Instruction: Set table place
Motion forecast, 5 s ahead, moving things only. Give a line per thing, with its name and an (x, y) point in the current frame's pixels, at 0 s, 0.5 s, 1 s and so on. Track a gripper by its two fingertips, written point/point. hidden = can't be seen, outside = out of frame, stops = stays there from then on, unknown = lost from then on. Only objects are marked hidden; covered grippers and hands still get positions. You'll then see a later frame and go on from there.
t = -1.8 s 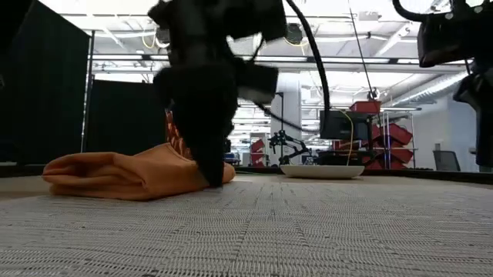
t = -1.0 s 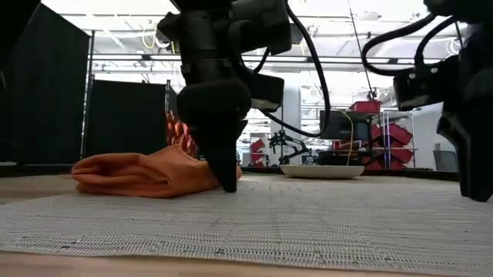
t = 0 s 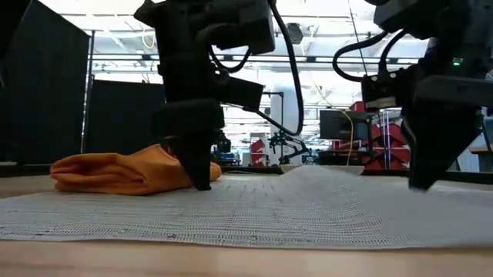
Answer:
folded orange napkin: (132, 172) (124, 171) (125, 171) (119, 171) stops
left gripper: (203, 190)/(206, 188) (185, 187)/(188, 185) (171, 185)/(174, 183) (200, 138)/(202, 136) (189, 111)/(192, 109) (184, 89)/(186, 88) (204, 32)/(207, 32) (219, 8)/(225, 7) (223, 6)/(230, 5) (225, 7)/(231, 7) (199, 26)/(204, 24)
right gripper: (421, 192)/(413, 189) (410, 194)/(403, 190) (411, 195)/(404, 191) (412, 195)/(405, 192) (376, 158)/(372, 156) (337, 134)/(333, 132) (290, 102)/(286, 99) (270, 79)/(263, 72) (264, 71)/(256, 61) (260, 65)/(252, 54) (283, 94)/(277, 86)

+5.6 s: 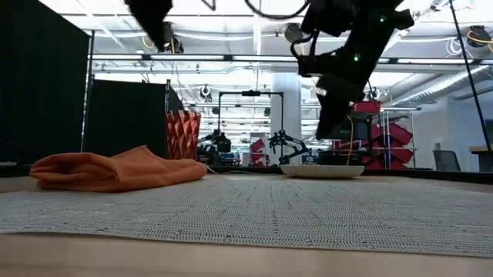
white plate: (322, 172) (322, 172) (322, 172) (322, 170) (321, 167) (318, 169) (322, 162) (316, 137) (306, 131) (303, 161) (295, 161)
left gripper: (161, 52)/(163, 51) (149, 65)/(151, 64) (137, 79)/(140, 78) (133, 84)/(136, 83) (135, 85)/(137, 84) (135, 85)/(137, 84) (133, 84)/(136, 83) stops
right gripper: (320, 140)/(317, 138) (318, 154)/(316, 150) (317, 168)/(315, 163) (316, 175)/(314, 168) (314, 178)/(313, 168) (313, 176)/(313, 169) (318, 170)/(317, 163) (314, 139)/(314, 132) (312, 128)/(311, 121) (323, 167)/(319, 158) (318, 166)/(312, 157)

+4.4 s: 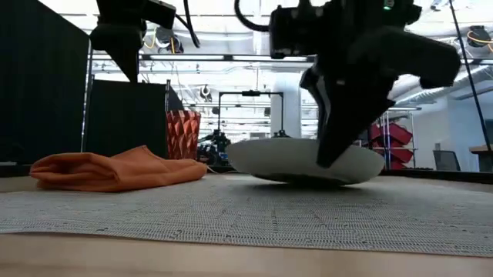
grey woven placemat: (251, 209) (252, 211) (254, 214) (257, 219) stops
white plate: (305, 162) (297, 161) (296, 167) (305, 183) stops
left gripper: (134, 84)/(136, 83) (133, 81)/(135, 81) (132, 80)/(134, 79) (132, 80)/(135, 79) (114, 98)/(122, 96) (96, 116)/(110, 113) (64, 155)/(89, 152) (96, 98)/(106, 95) (44, 178)/(55, 176) (58, 199)/(67, 195) (58, 211)/(67, 208)
right gripper: (324, 167)/(320, 158) (319, 166)/(314, 158) (323, 168)/(313, 160) (340, 172)/(321, 167) (349, 98)/(337, 94) (357, 25)/(352, 22) (403, 92)/(395, 82) (429, 120)/(424, 115) (429, 137)/(424, 134) (432, 172)/(426, 168) (436, 192)/(431, 189)

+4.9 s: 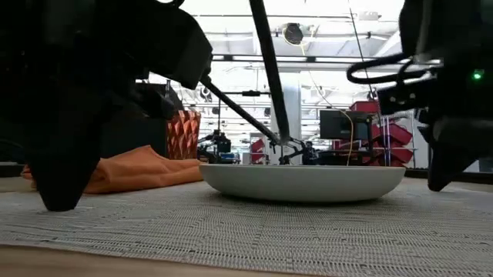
grey woven placemat: (257, 219) (257, 214) (256, 209) (250, 202) (249, 208) stops
folded orange napkin: (113, 172) (109, 171) (106, 171) (86, 171) stops
white plate: (302, 182) (300, 182) (298, 182) (284, 180) (283, 180) (275, 180) stops
left gripper: (58, 211)/(66, 208) (60, 212)/(69, 209) (62, 213)/(71, 210) (68, 214)/(76, 211) (62, 213)/(71, 210) (48, 211)/(57, 208) (42, 210)/(51, 207) (50, 201)/(60, 198) (83, 147)/(94, 145) (161, 70)/(166, 68) (177, 29)/(181, 26)
right gripper: (436, 192)/(431, 189) (438, 192)/(432, 189) (439, 192)/(433, 190) (407, 190)/(401, 187) (401, 189)/(395, 187) (401, 183)/(396, 181) (399, 172)/(395, 170) (391, 162)/(387, 160) (378, 157)/(374, 154) (340, 138)/(336, 136) (307, 115)/(304, 111)

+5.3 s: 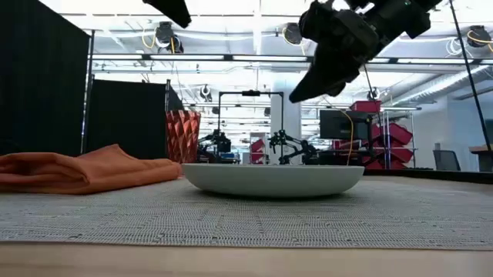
left gripper: (185, 28)/(189, 24) (210, 34)/(215, 31) (217, 35)/(222, 33) (211, 56)/(214, 54) (182, 75)/(184, 73) (173, 80)/(179, 78) (168, 86)/(178, 84) (179, 96)/(188, 95) (183, 110)/(190, 109) (188, 114)/(191, 112) (186, 118)/(191, 117)

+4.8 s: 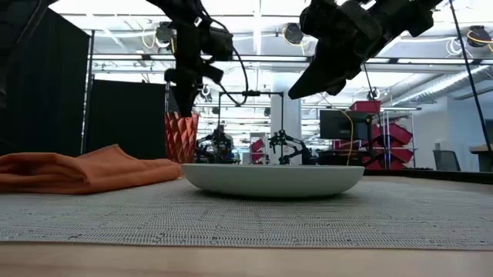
left gripper: (184, 118)/(190, 117) (190, 119)/(193, 117) (187, 125)/(190, 123) (182, 119)/(186, 117) (176, 105)/(180, 103) (173, 94)/(176, 92) (177, 98)/(180, 96) (180, 108)/(183, 107) (180, 115)/(183, 113) (179, 121)/(183, 119) (179, 125)/(183, 122)
right gripper: (293, 99)/(288, 95) (293, 99)/(288, 95) (293, 100)/(289, 95) (293, 100)/(288, 95) (292, 99)/(287, 94) (290, 97)/(285, 93) (288, 99)/(284, 95) (287, 109)/(282, 105) stops

